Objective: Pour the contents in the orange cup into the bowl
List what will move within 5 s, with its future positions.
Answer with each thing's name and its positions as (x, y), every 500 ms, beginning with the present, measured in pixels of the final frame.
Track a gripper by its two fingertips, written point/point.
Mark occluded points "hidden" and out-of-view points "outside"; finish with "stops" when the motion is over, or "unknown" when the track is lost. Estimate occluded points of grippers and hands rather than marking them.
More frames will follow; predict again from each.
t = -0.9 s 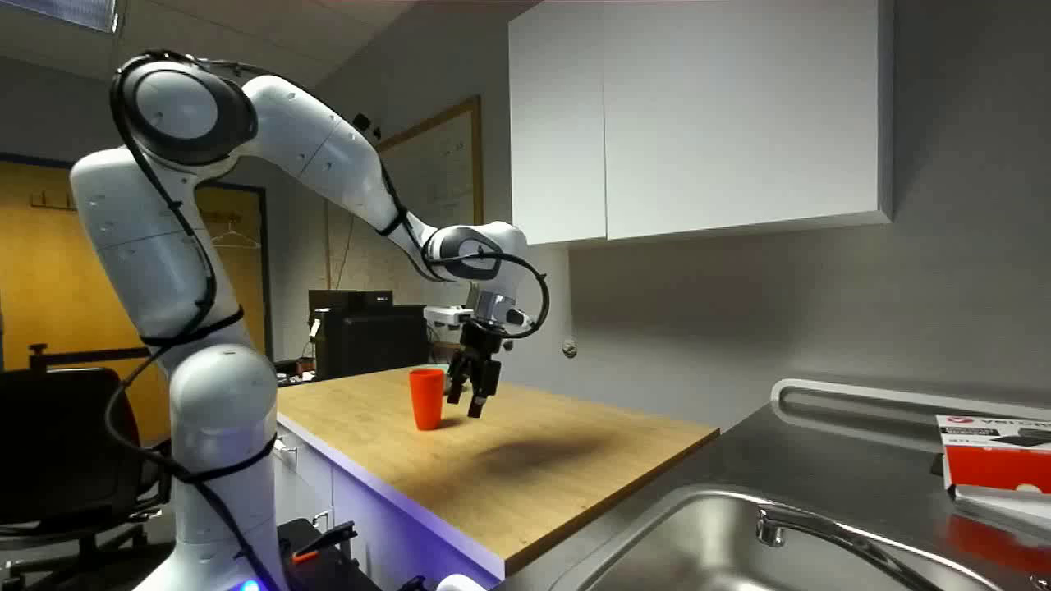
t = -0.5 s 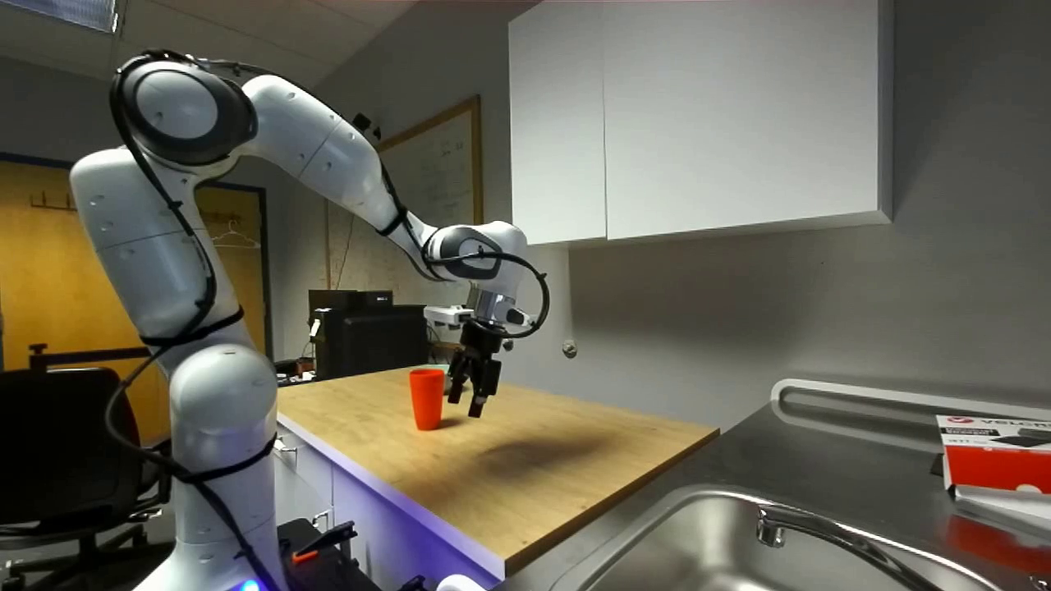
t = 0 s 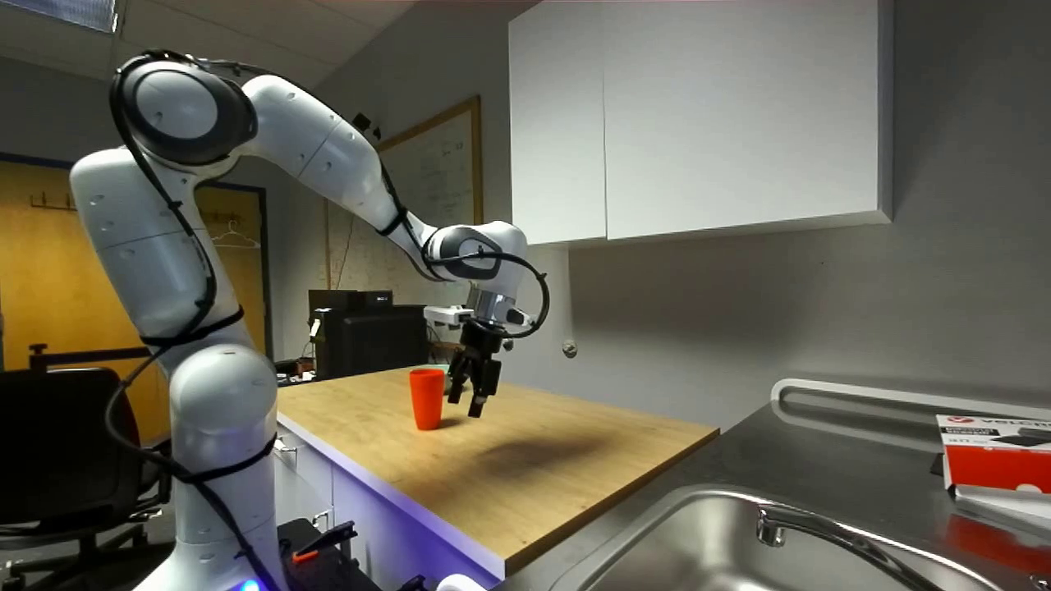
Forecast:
orange cup: (427, 399) (427, 399) (427, 399) (427, 399) (427, 399) (427, 399) (427, 399) (427, 399) (429, 399) (439, 393) (451, 385)
gripper: (475, 415)/(455, 403) (475, 418)/(454, 406) (469, 413)/(450, 401) (461, 396)/(446, 387) (454, 370)/(440, 366) (454, 362)/(438, 360) (456, 368)/(440, 366) (452, 380)/(435, 378) (450, 391)/(438, 390) (447, 389)/(446, 389) (456, 374)/(456, 374)

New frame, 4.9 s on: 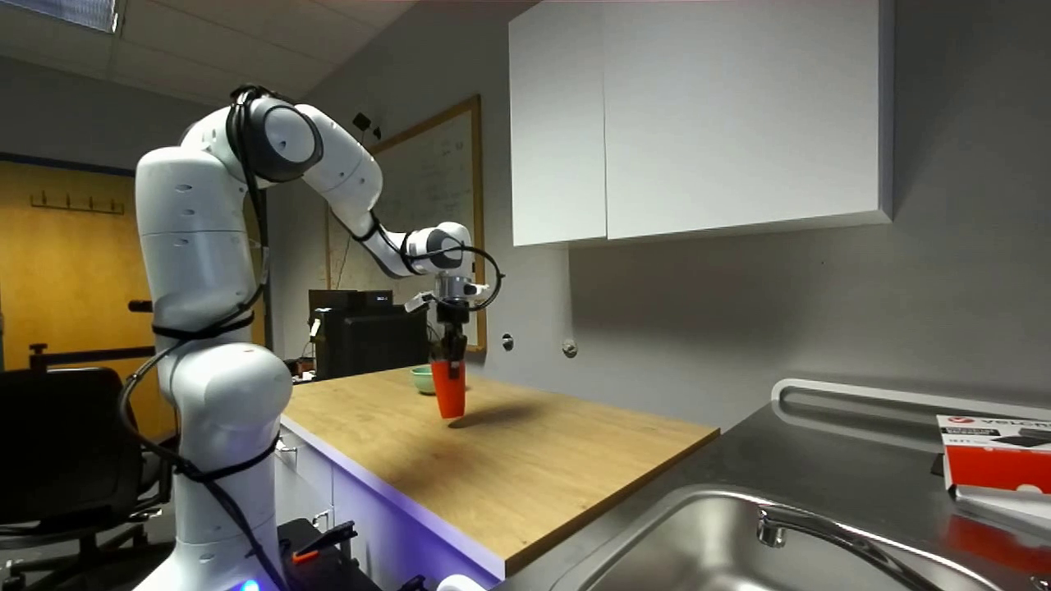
orange cup: (448, 387) (466, 368) (465, 355) (447, 346) (434, 366) (447, 358) (454, 346) (458, 353) (456, 351) (457, 341) (458, 332)
gripper: (455, 377)/(454, 377) (470, 354)/(470, 354) (465, 343)/(465, 343) (448, 330)/(447, 331) (433, 352)/(433, 352) (444, 349)/(443, 349) (449, 330)/(449, 331) (451, 340)/(451, 341) (445, 338)/(445, 339) (447, 328)/(447, 329) (448, 319)/(448, 320)

